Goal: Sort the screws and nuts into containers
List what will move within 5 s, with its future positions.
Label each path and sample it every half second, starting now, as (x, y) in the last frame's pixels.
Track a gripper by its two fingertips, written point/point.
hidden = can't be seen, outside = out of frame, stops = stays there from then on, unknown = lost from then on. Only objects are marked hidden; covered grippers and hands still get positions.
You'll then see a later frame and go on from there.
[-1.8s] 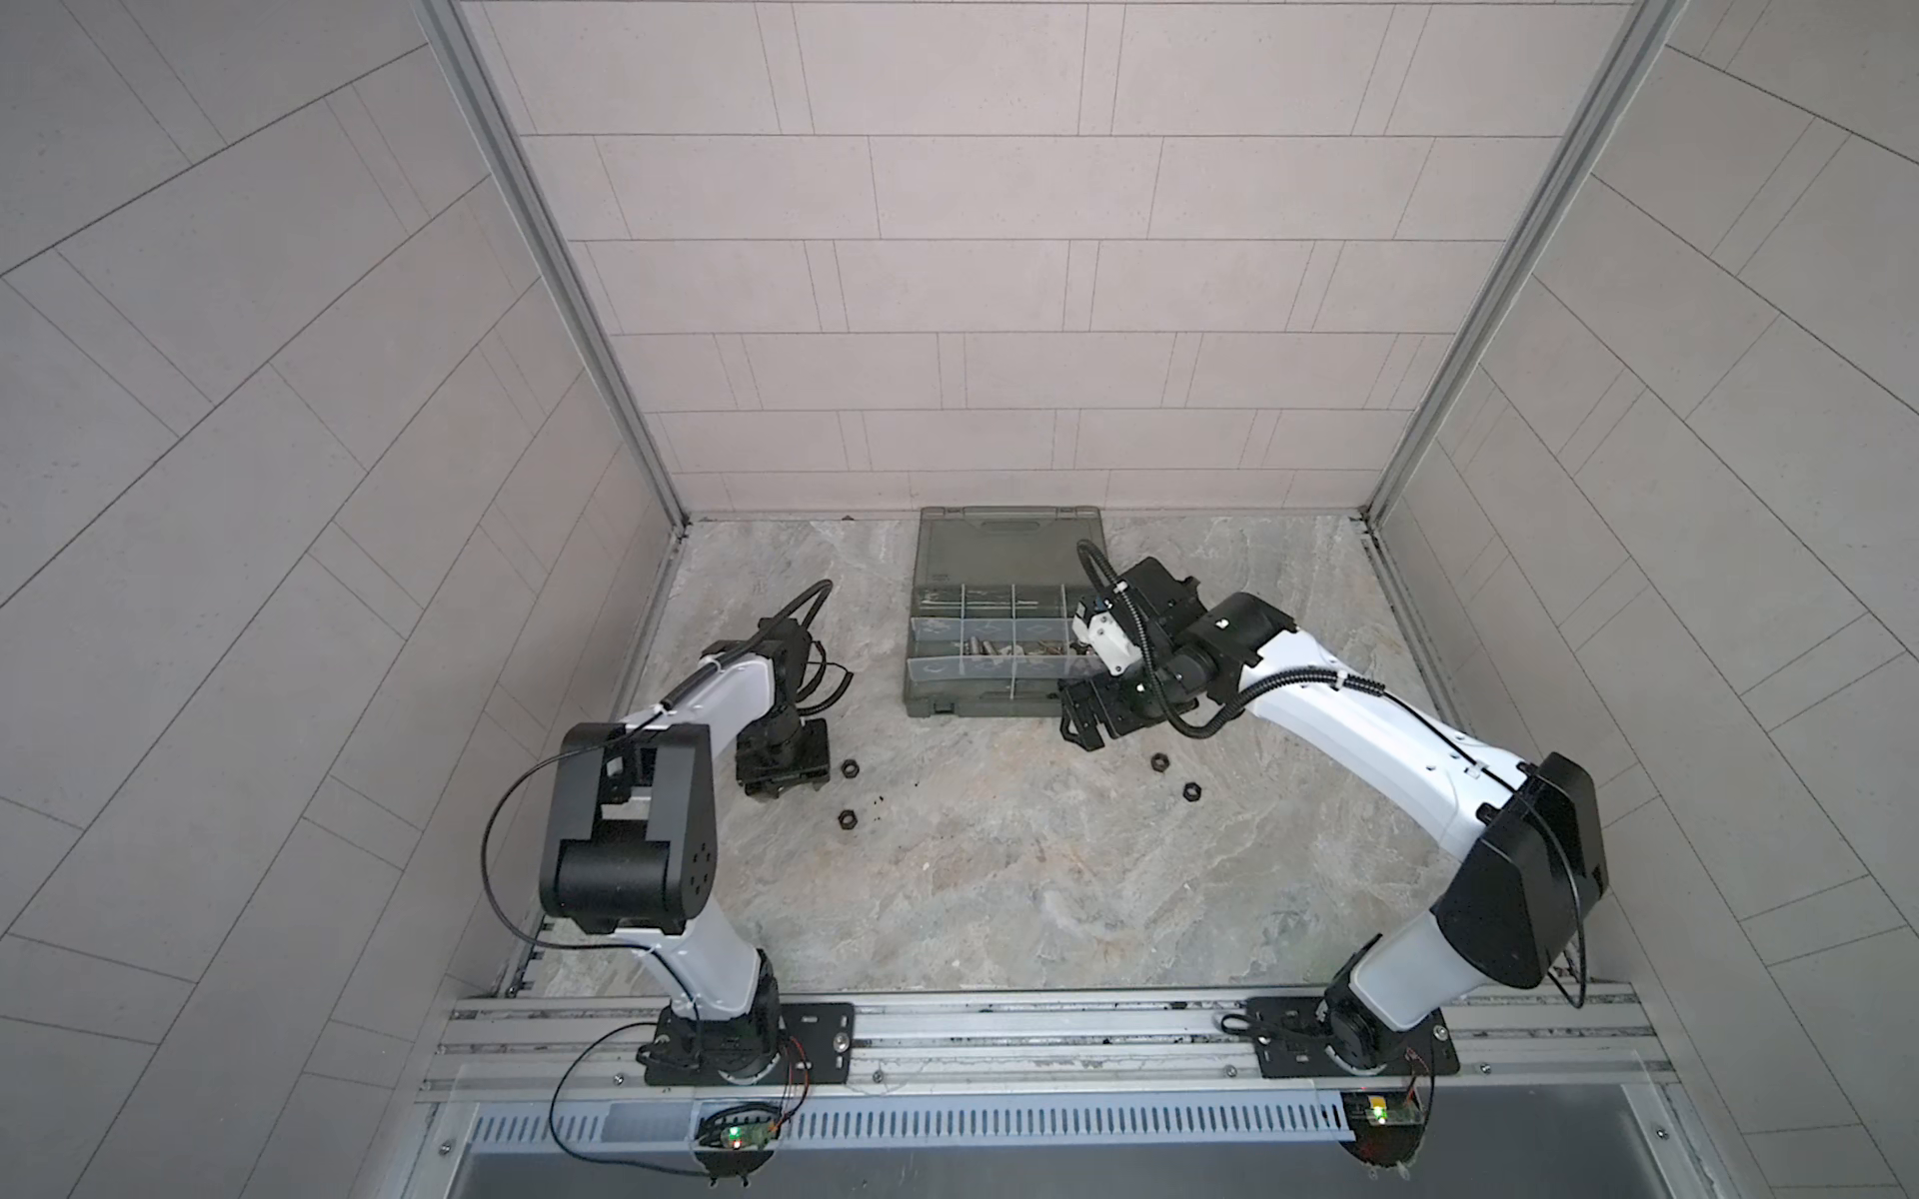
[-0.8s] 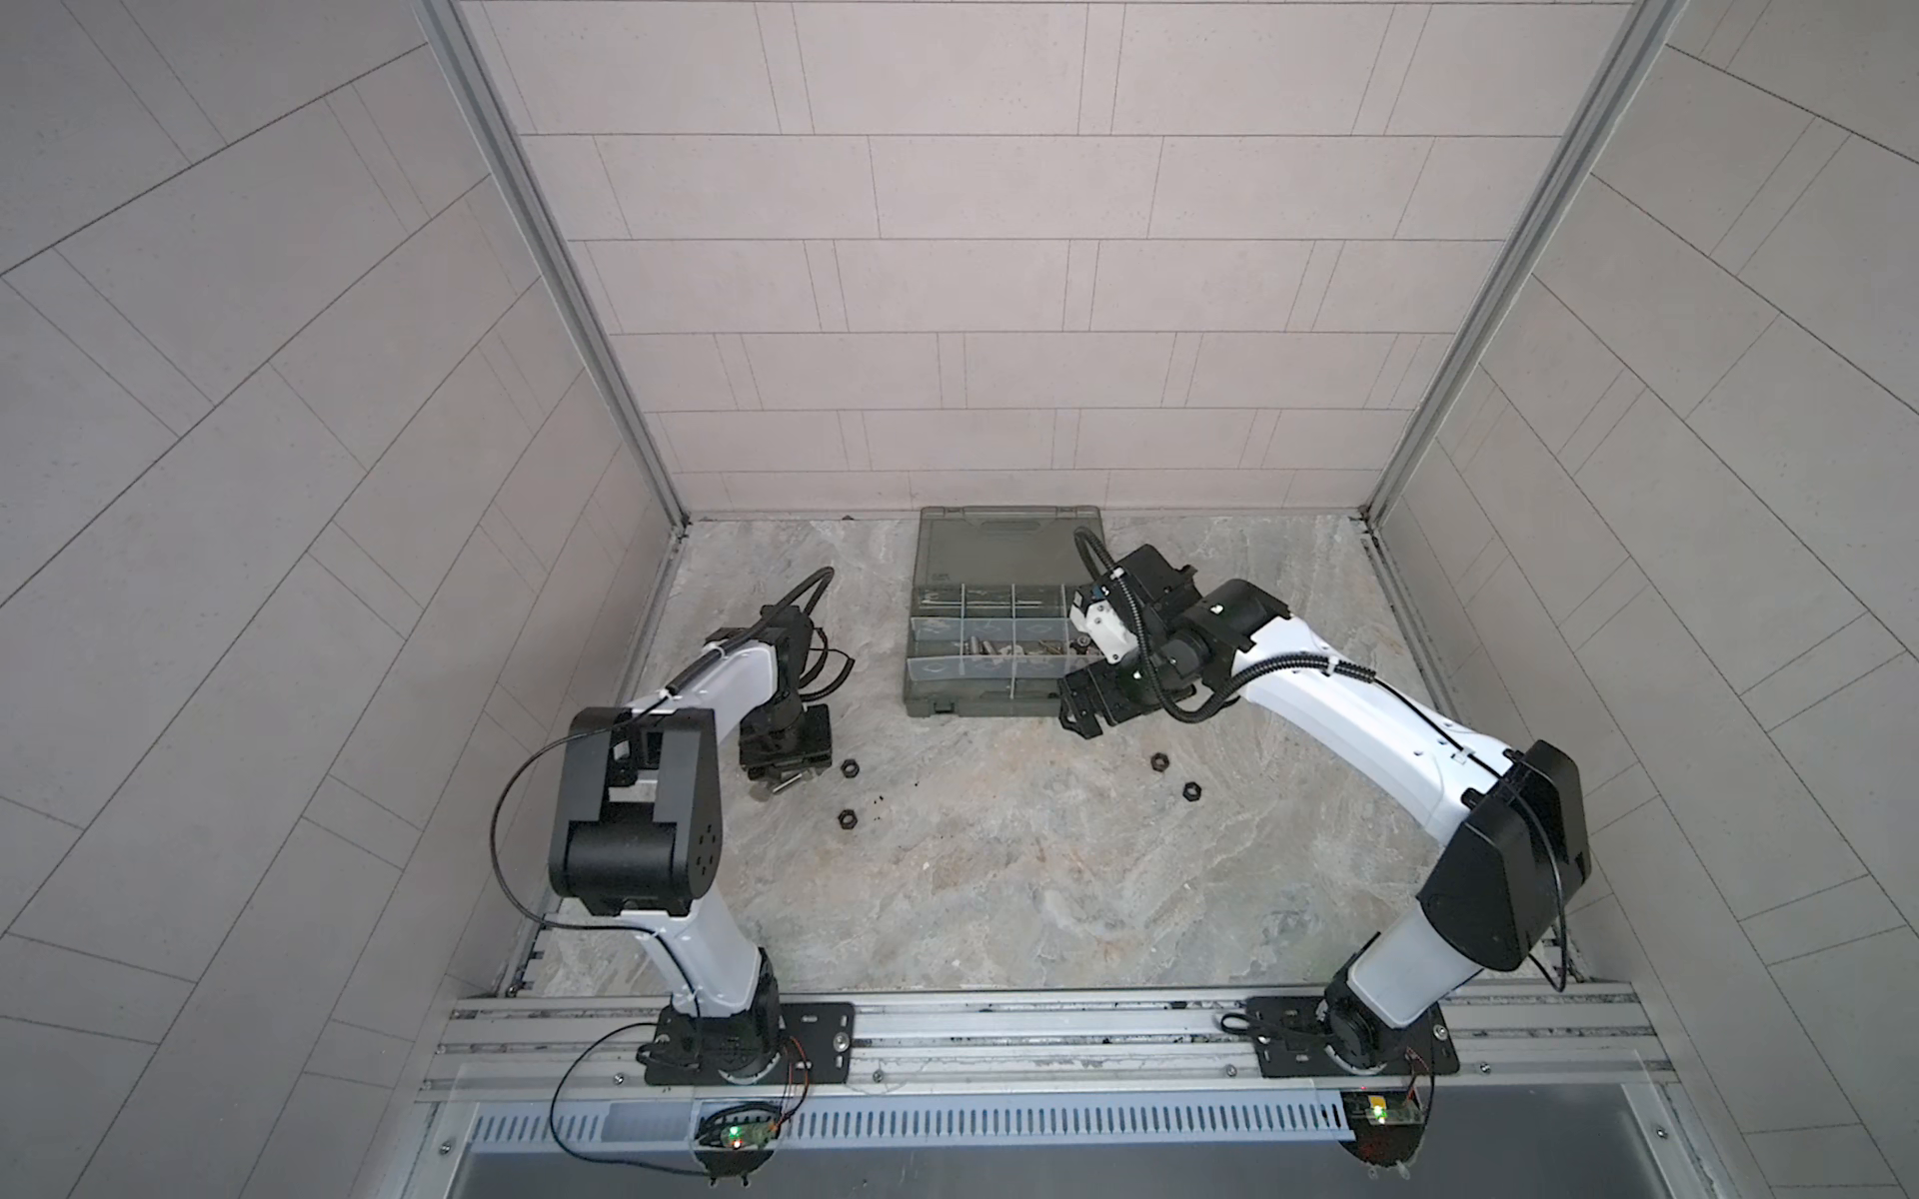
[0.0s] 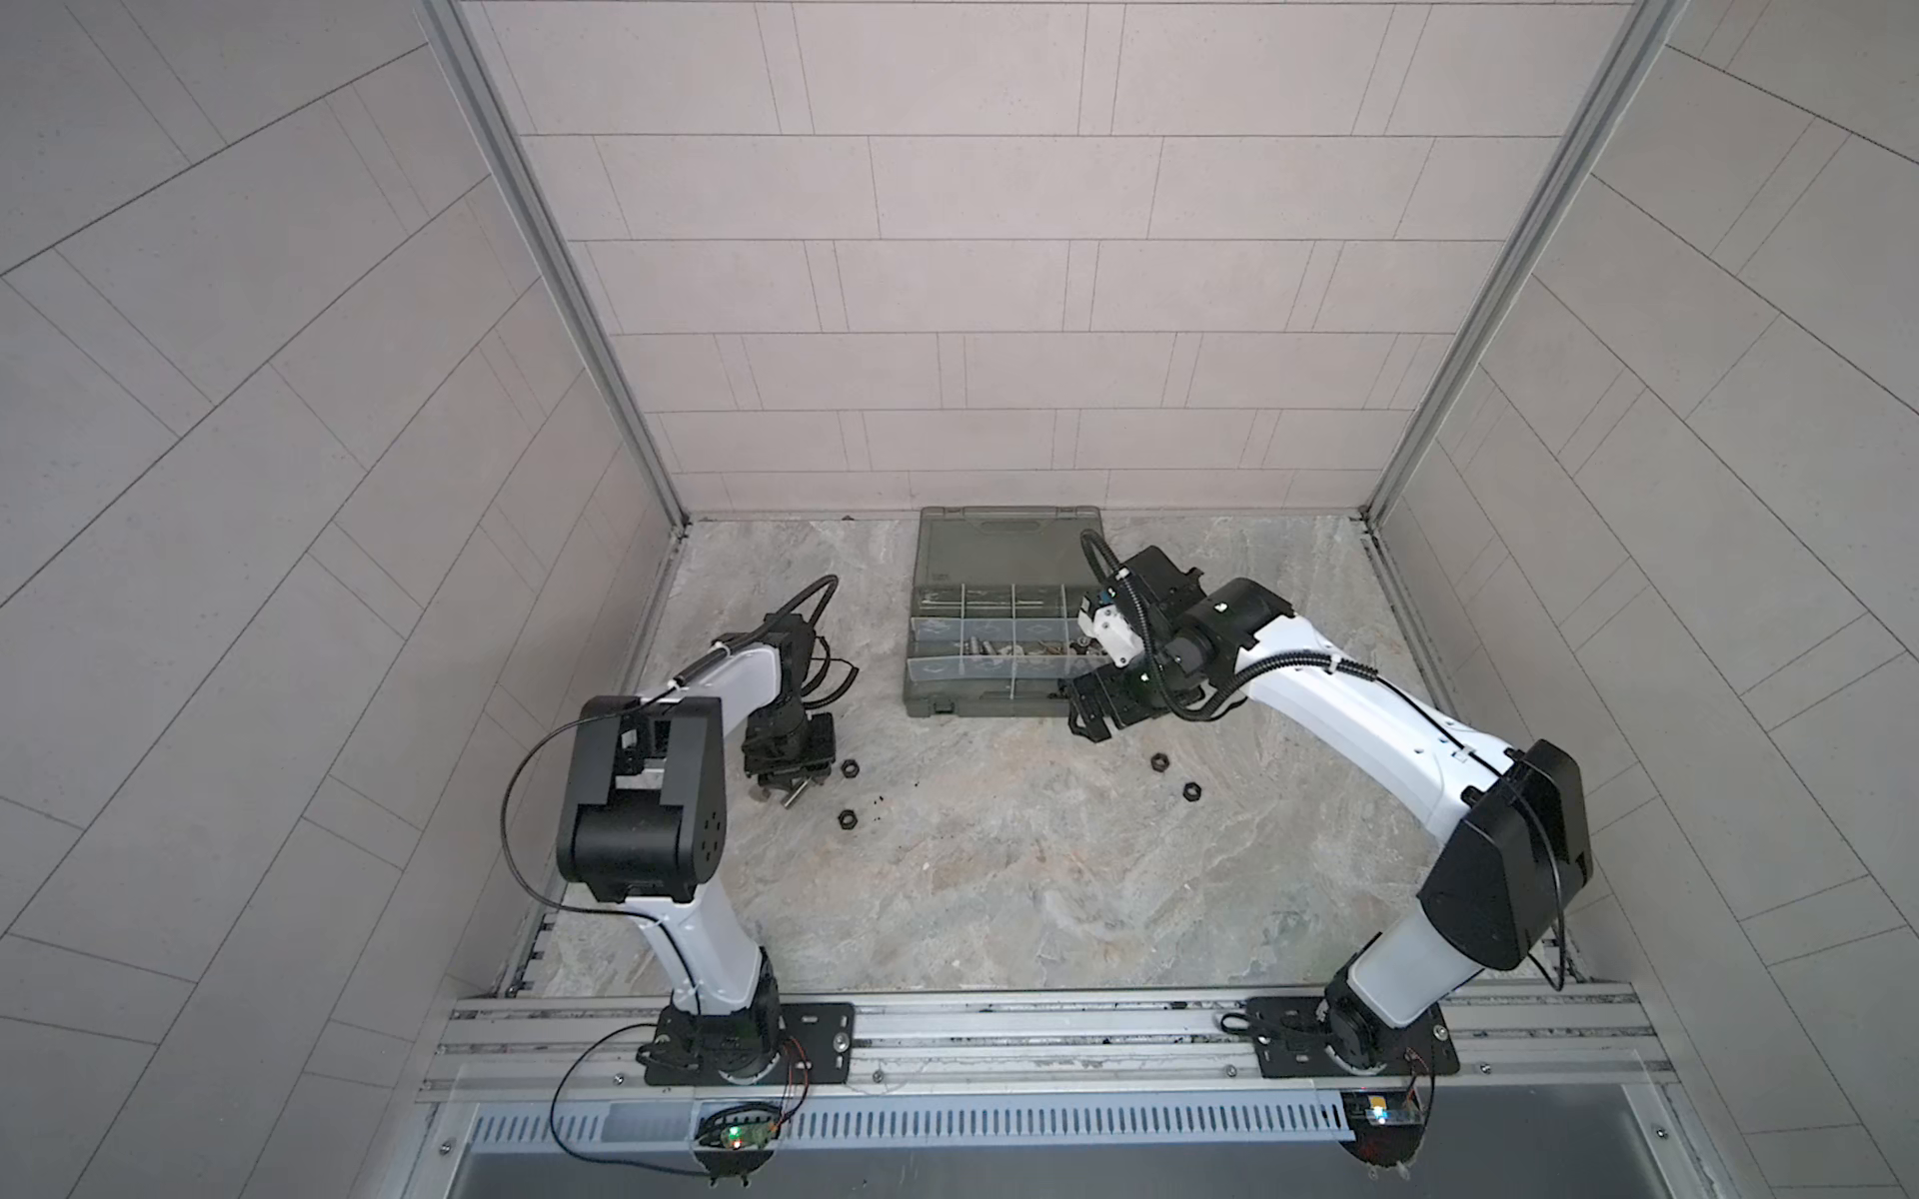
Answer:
left gripper: (774, 785)/(816, 779) (775, 782)/(817, 774) (780, 781)/(819, 773) (789, 785)/(820, 779) (798, 789)/(821, 785) (834, 750)/(852, 747) (911, 647)/(929, 644) (955, 632)/(973, 629) (965, 635)/(992, 632) (916, 667)/(949, 663) (837, 719)/(870, 713)
right gripper: (1070, 725)/(1094, 740) (1074, 733)/(1100, 748) (1078, 737)/(1105, 752) (1082, 737)/(1109, 752) (1086, 737)/(1113, 752) (1091, 734)/(1118, 749) (1096, 724)/(1123, 739) (1111, 720)/(1138, 733) (1117, 716)/(1144, 728) (1102, 715)/(1128, 727) (1079, 719)/(1105, 731)

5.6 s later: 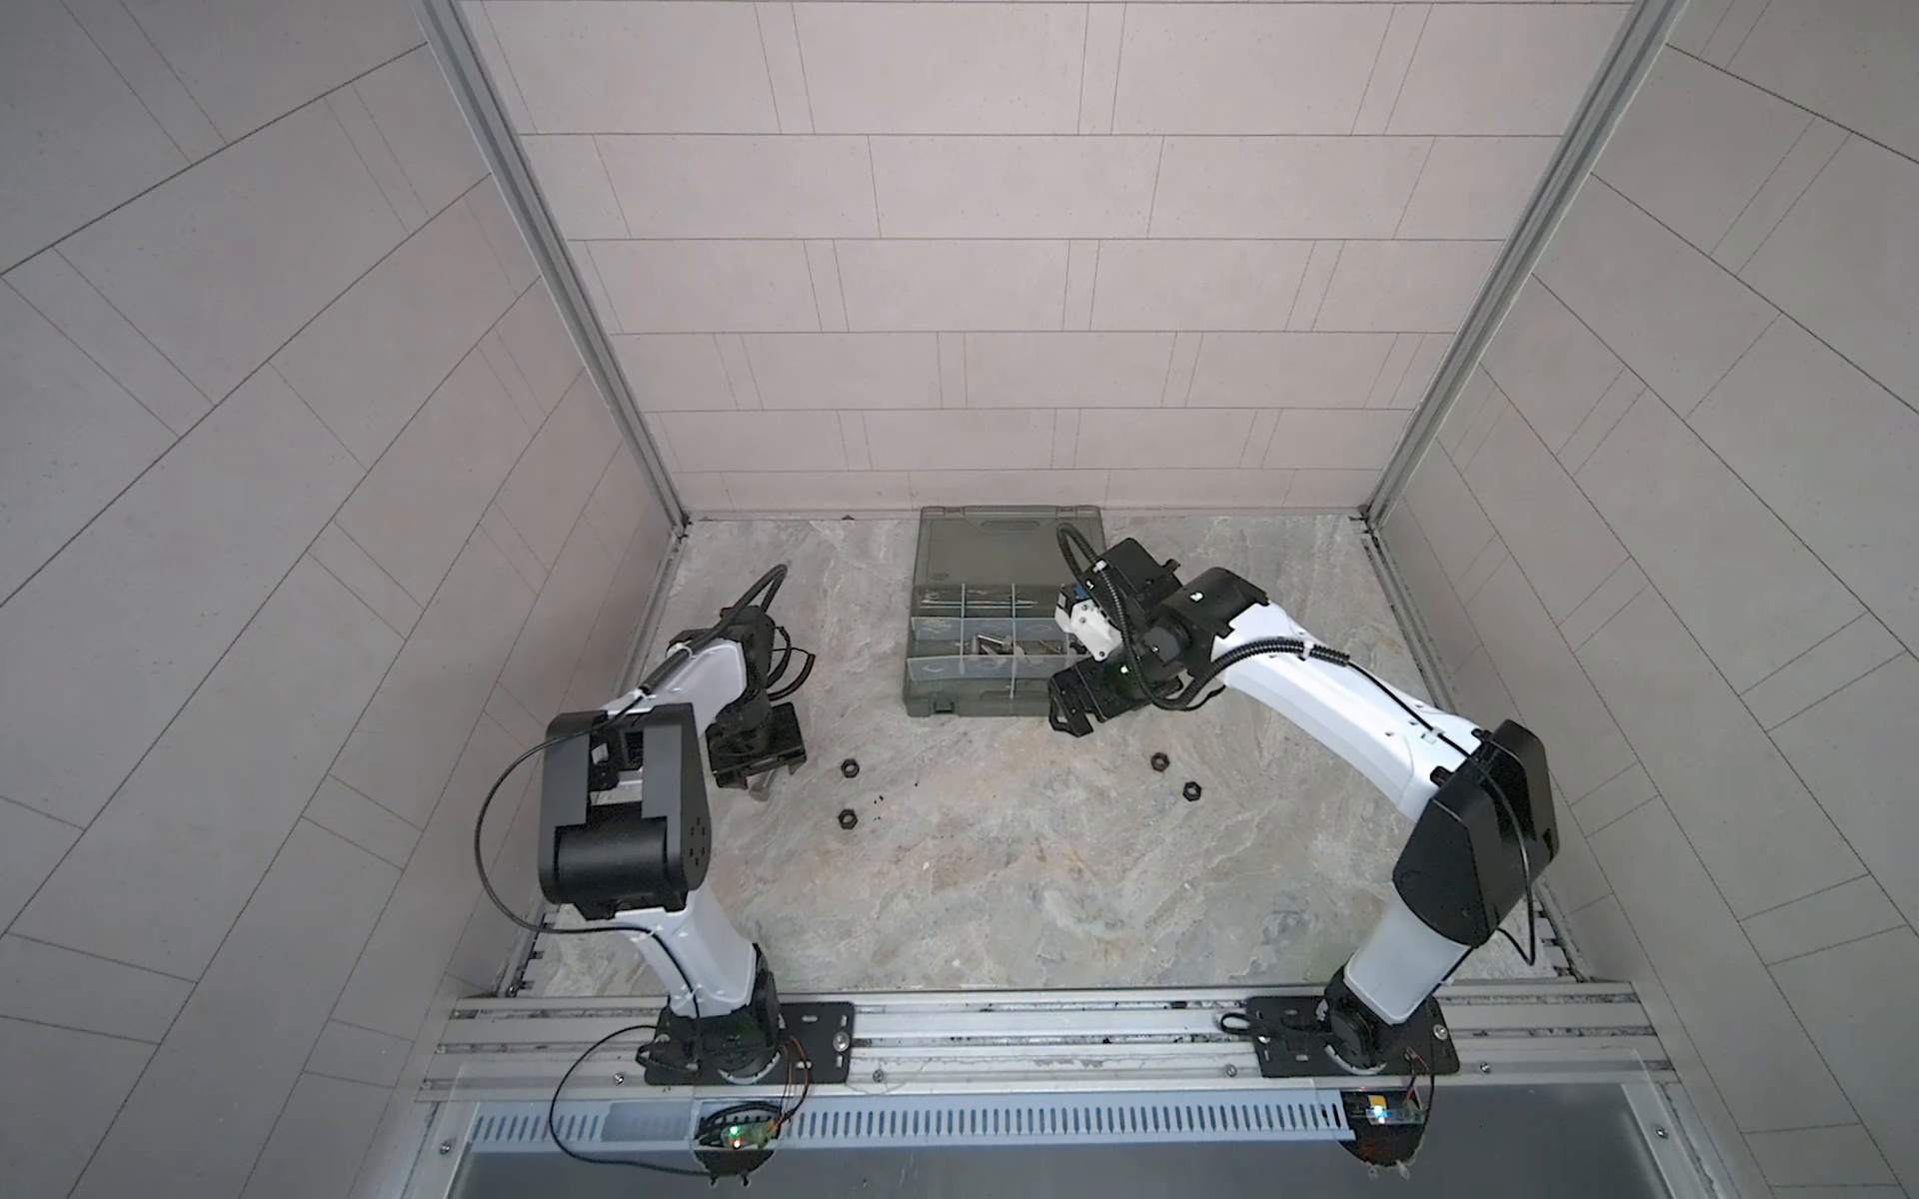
silver screw: (759, 785) hidden hidden hidden hidden hidden hidden (978, 644) stops
left gripper: (744, 782)/(777, 773) (795, 727)/(823, 720) (846, 672)/(869, 667) (897, 617)/(915, 614) (956, 616)/(974, 613) (963, 629)/(987, 626) (949, 637)/(982, 634) (891, 665)/(927, 662) (831, 751)/(869, 745) (831, 761)/(868, 755) (831, 770)/(867, 764)
right gripper: (1052, 722)/(1076, 734) (1066, 726)/(1092, 739) (1080, 730)/(1108, 744) (1094, 734)/(1124, 749) (1100, 717)/(1129, 732) (1090, 695)/(1116, 711) (1080, 680)/(1104, 697) (1088, 696)/(1113, 712) (1067, 724)/(1094, 742) (1079, 732)/(1106, 749) (1091, 740)/(1118, 755)

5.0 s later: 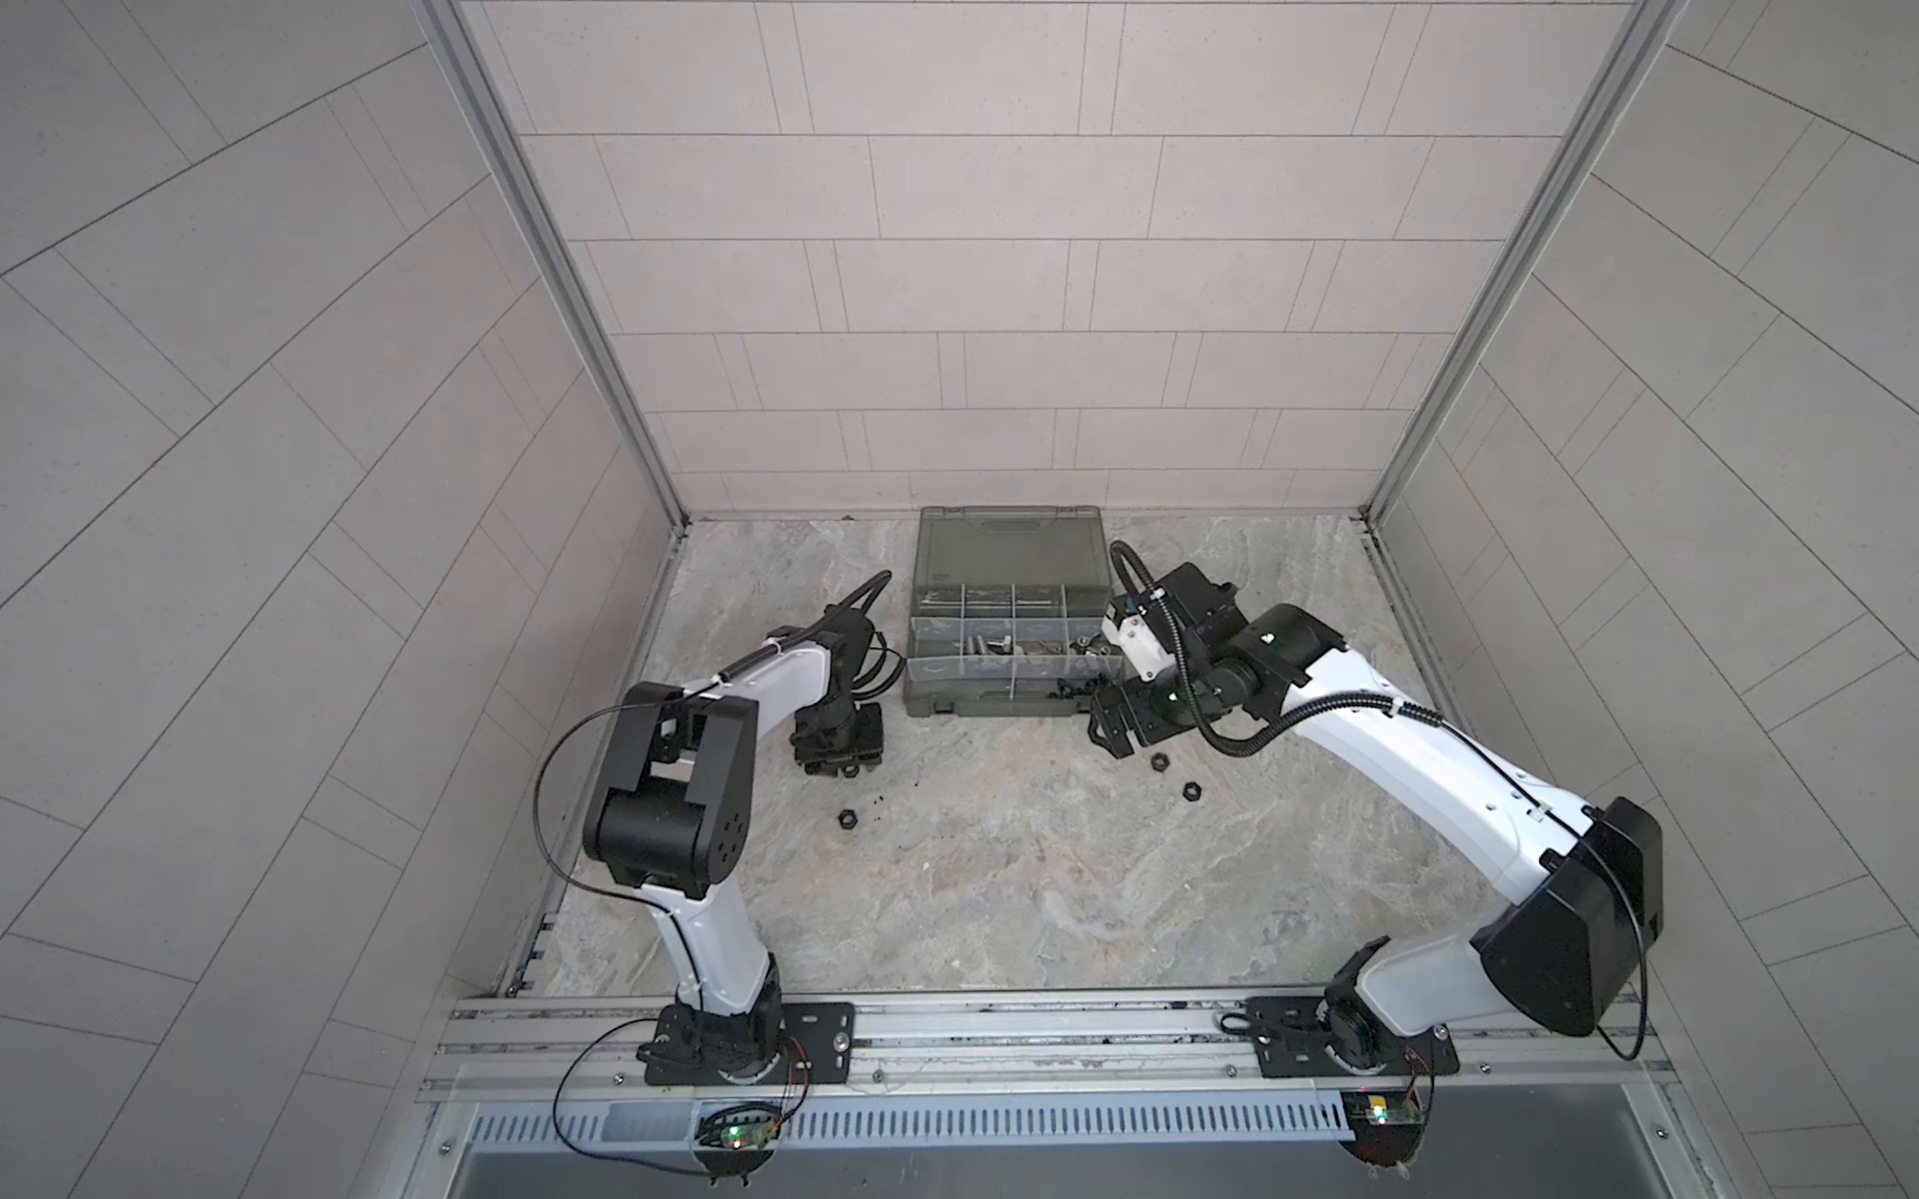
black nut: (849, 767) (851, 764) hidden hidden hidden hidden (971, 692) stops
left gripper: (831, 770)/(867, 764) (843, 767)/(860, 764) (864, 698)/(882, 695) (956, 659)/(974, 659) (954, 675)/(979, 672) (899, 728)/(937, 724) (834, 805)/(873, 799) (828, 818)/(867, 812) stops
right gripper: (1091, 740)/(1118, 755) (1064, 743)/(1094, 758) (1043, 743)/(1076, 758) (1050, 737)/(1079, 752) (1070, 733)/(1100, 748) (1064, 737)/(1094, 751) stops

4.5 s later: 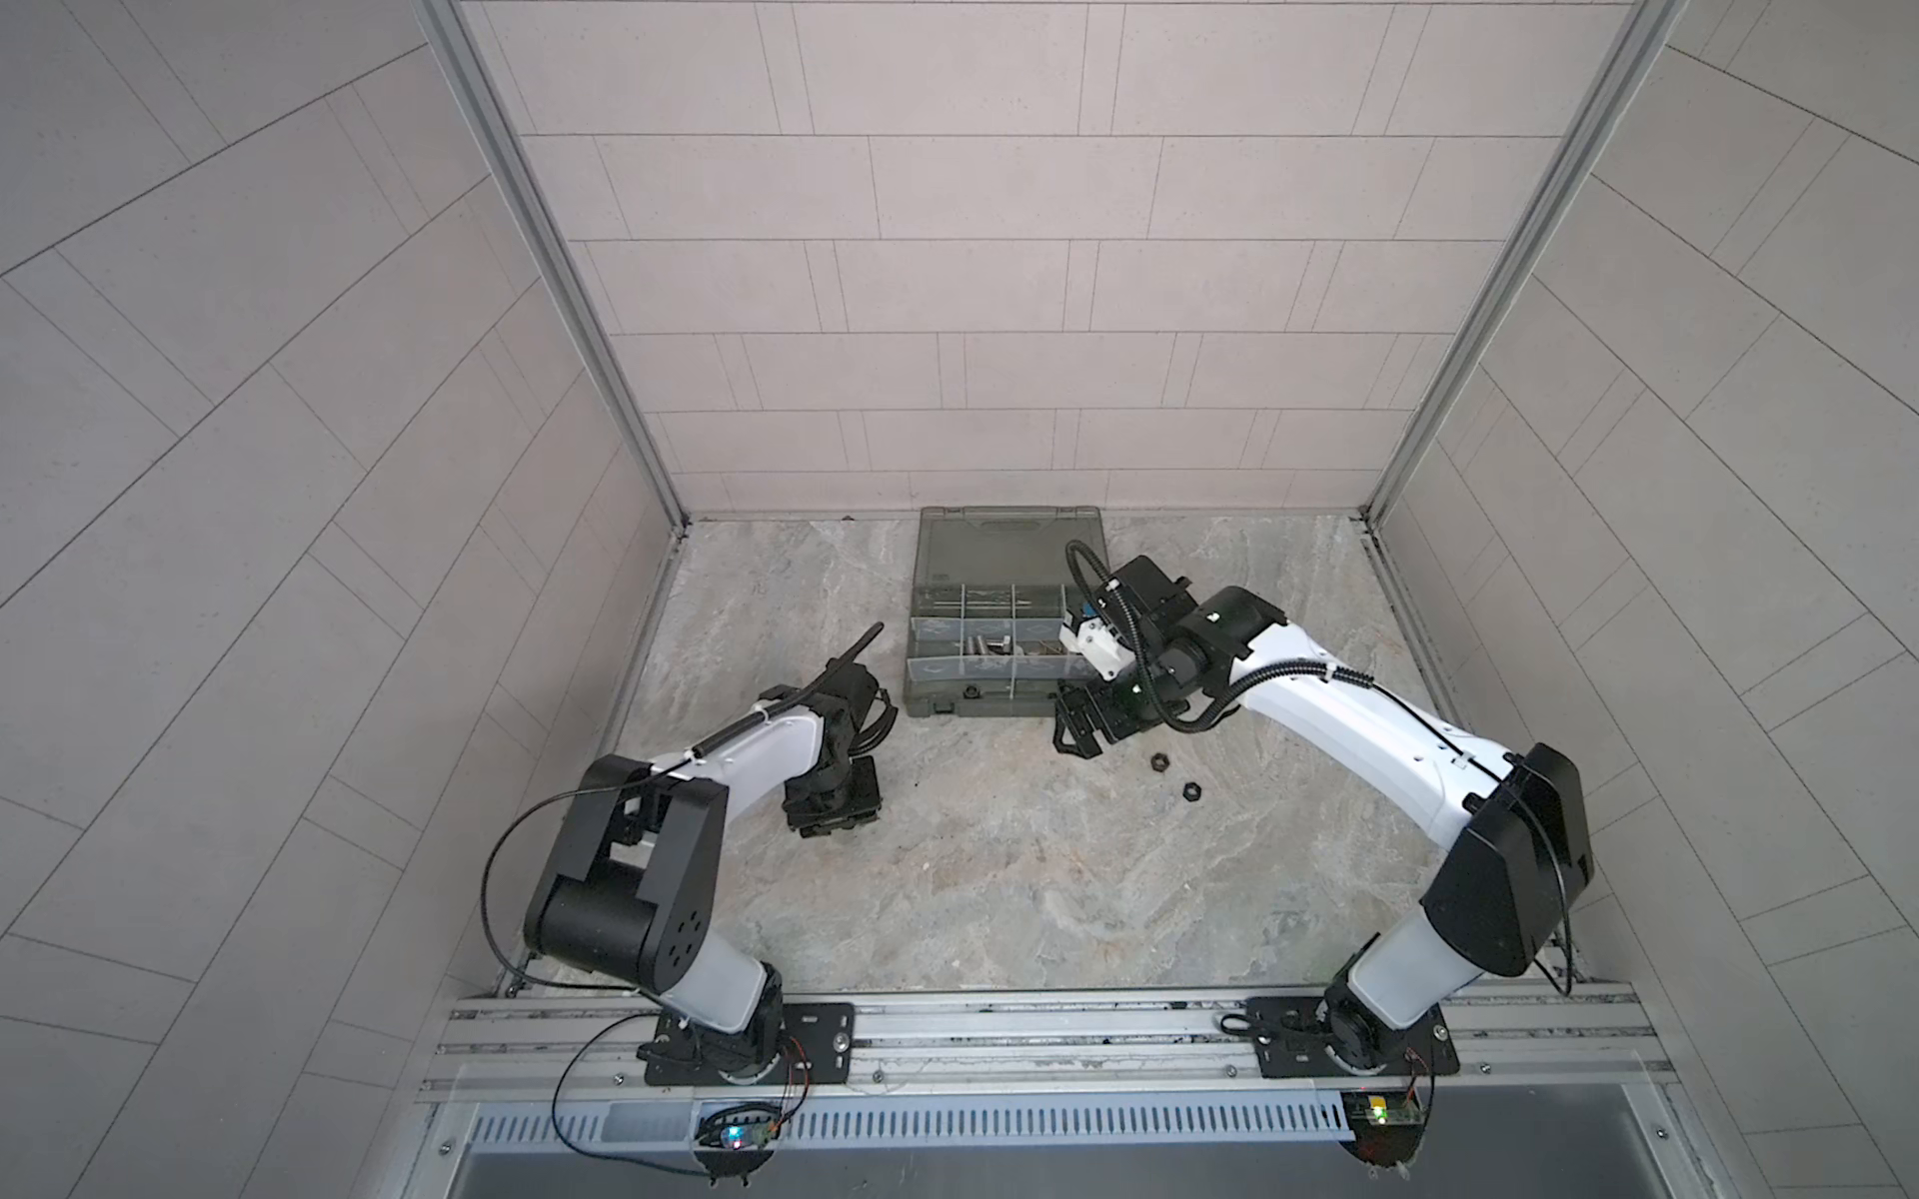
black nut: (846, 818) hidden hidden hidden (971, 686) stops
left gripper: (836, 824)/(855, 821) (840, 818)/(858, 815) (860, 716)/(879, 713) (901, 697)/(926, 694) (942, 678)/(974, 675) (962, 647)/(997, 647) (948, 672)/(974, 654) (937, 702)/(962, 682) (941, 712)/(967, 693) (939, 714)/(966, 695) (909, 718)/(928, 693)
right gripper: (1055, 746)/(1085, 758) (1059, 746)/(1088, 758) (1064, 746)/(1094, 758) (1086, 744)/(1116, 756) (1108, 741)/(1138, 753) (1132, 754)/(1162, 758) (1138, 765)/(1171, 763) (1142, 767)/(1171, 764) (1147, 765)/(1167, 762) (1133, 748)/(1151, 745) (1038, 679)/(1054, 681)

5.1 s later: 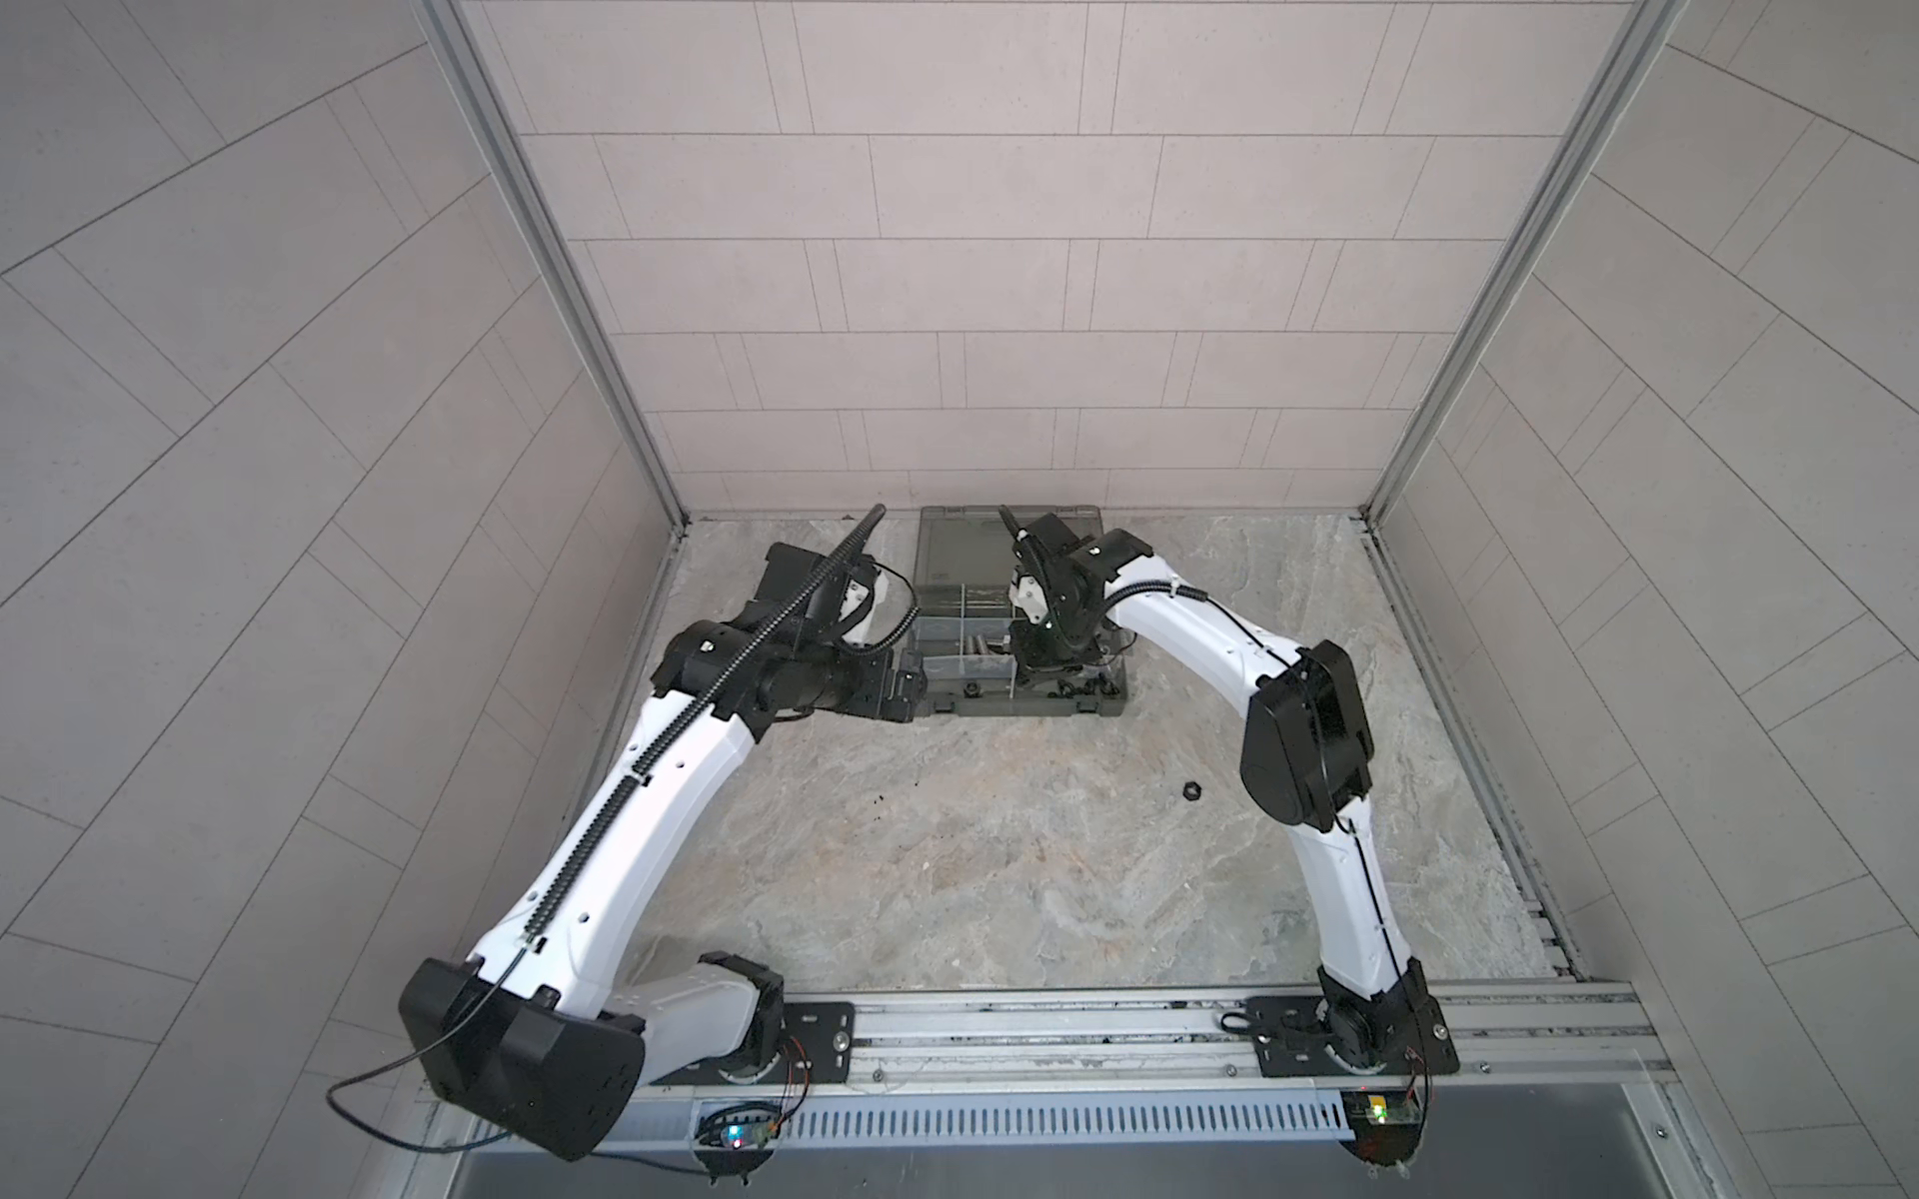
black nut: (1190, 791) (1190, 791) (1190, 791) (1190, 791) (1190, 791) (1190, 791) (1190, 791) hidden hidden hidden (983, 695)
left gripper: (903, 719)/(921, 692) (887, 725)/(905, 692) (913, 704)/(931, 675) (958, 691)/(980, 664) (969, 694)/(994, 665) (967, 695)/(991, 667) (958, 695)/(981, 668) (940, 695)/(960, 667) (921, 695)/(940, 666) (901, 704)/(918, 673) (887, 690)/(896, 651)
right gripper: (1019, 665)/(1035, 668) (994, 673)/(1013, 677) (1070, 718)/(1099, 720) (1154, 772)/(1189, 772) (1169, 783)/(1205, 785) (1174, 787)/(1202, 788) (1157, 774)/(1178, 774) (1104, 730)/(1124, 732) (1051, 686)/(1069, 689) (988, 665)/(1008, 670) (1006, 645)/(1032, 653)

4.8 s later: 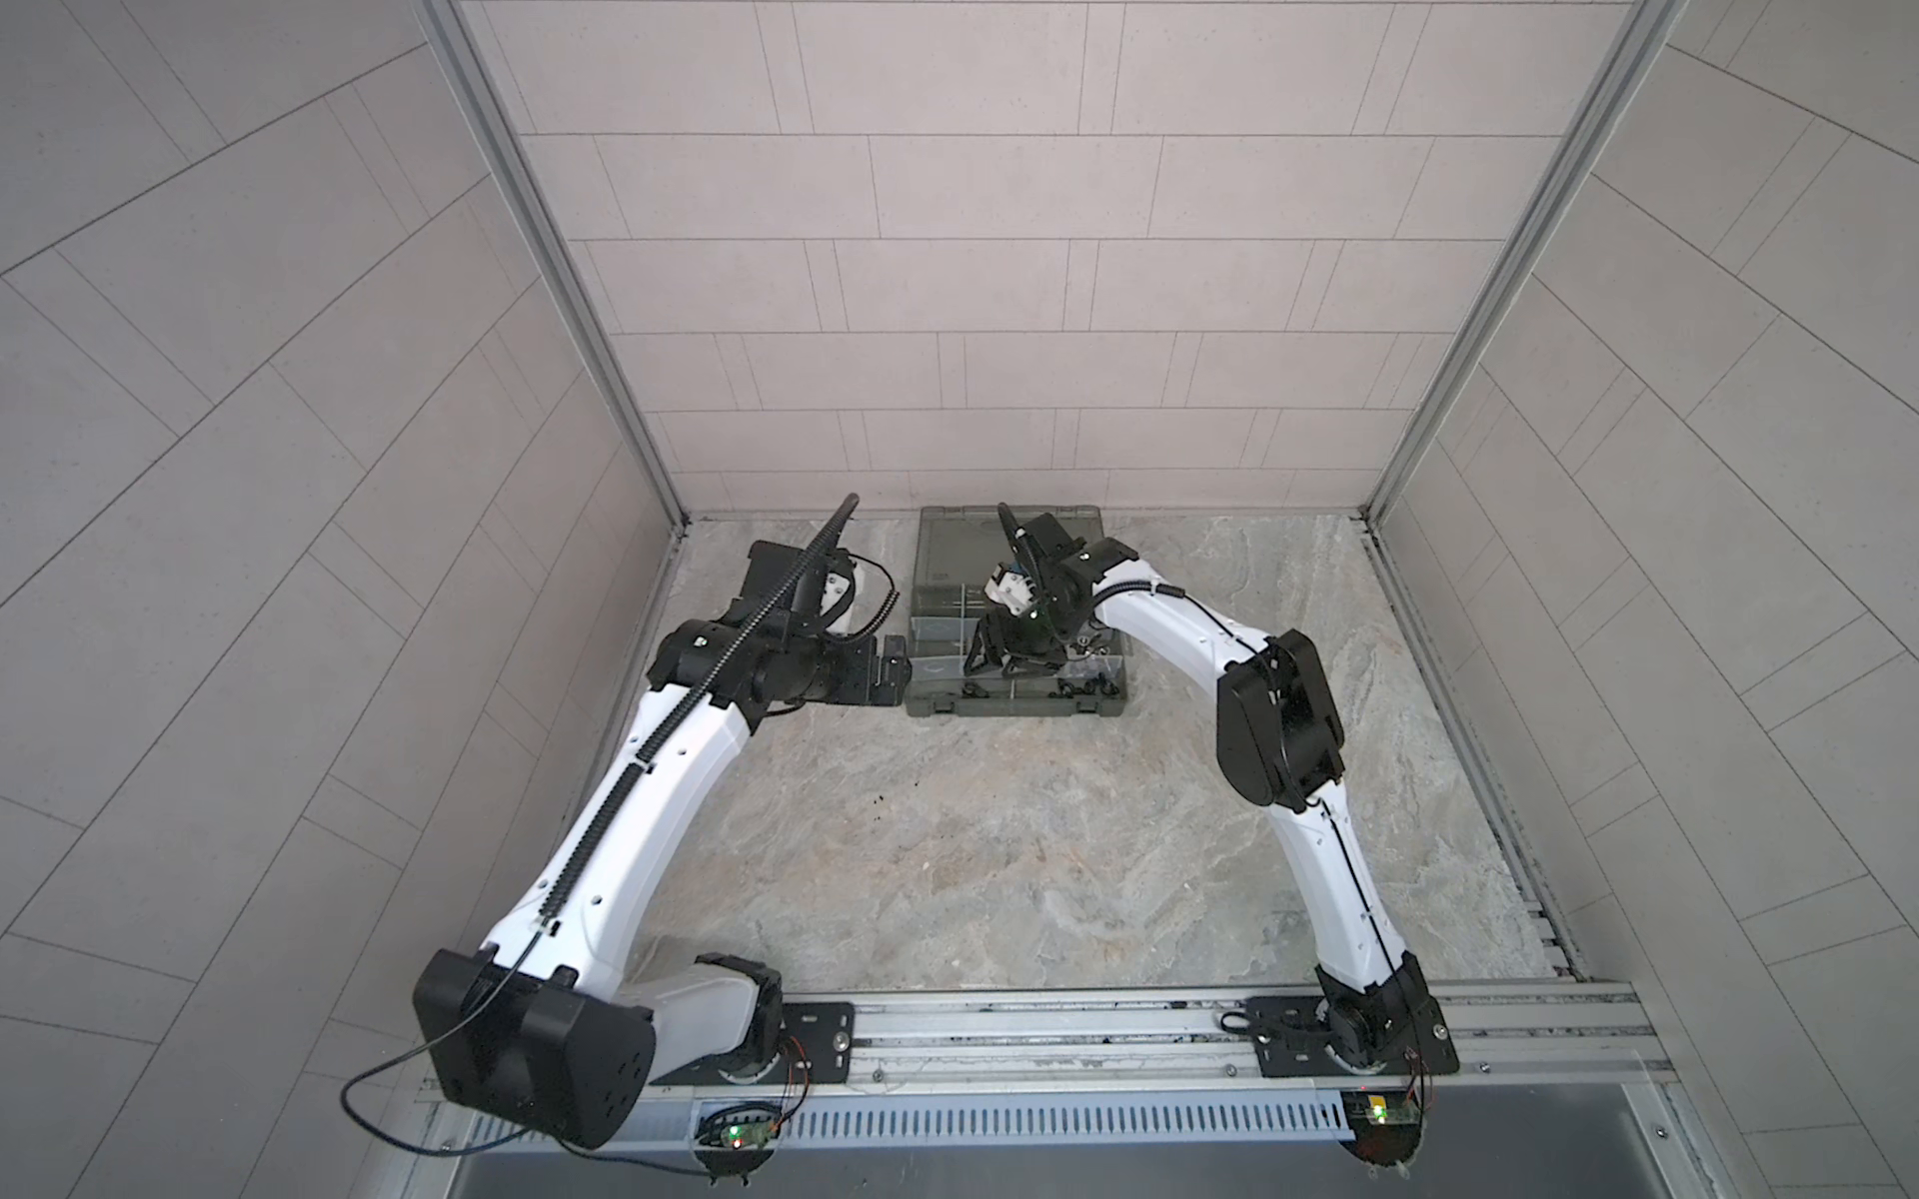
gray compartment box: (1013, 611) (1013, 611) (1013, 611) (1013, 611) (1013, 612) (1022, 621) (1035, 647) stops
silver screw: hidden (993, 647) (993, 647) (993, 647) (993, 647) (1004, 657) (1016, 686) stops
silver screw: hidden (978, 644) (978, 644) (978, 644) (978, 644) (987, 654) (998, 686) stops
black nut: (971, 692) (971, 692) (971, 692) (971, 692) (971, 692) (978, 701) (989, 737) stops
black nut: (971, 686) (971, 686) (971, 686) (971, 686) (971, 686) (978, 695) (989, 731) stops
black nut: (983, 695) (983, 695) (983, 695) (983, 695) (984, 695) (989, 704) (998, 740) stops
left gripper: (893, 704)/(908, 671) (879, 668)/(879, 620) (885, 659)/(892, 625) (892, 650)/(906, 630) (900, 645)/(917, 633) (912, 666)/(930, 654) (917, 701)/(935, 689) (857, 688)/(882, 677) (797, 674)/(829, 665) (788, 683)/(823, 674) (793, 691)/(829, 682)
right gripper: (969, 665)/(996, 671) (1061, 614)/(1085, 626) (1074, 621)/(1097, 633) (1087, 628)/(1109, 640) (1094, 633)/(1116, 645) (1100, 654)/(1122, 666) (1116, 686)/(1137, 695) (1163, 669)/(1188, 674) (1211, 651)/(1240, 652) (1244, 645)/(1277, 652) (1253, 685)/(1286, 694)

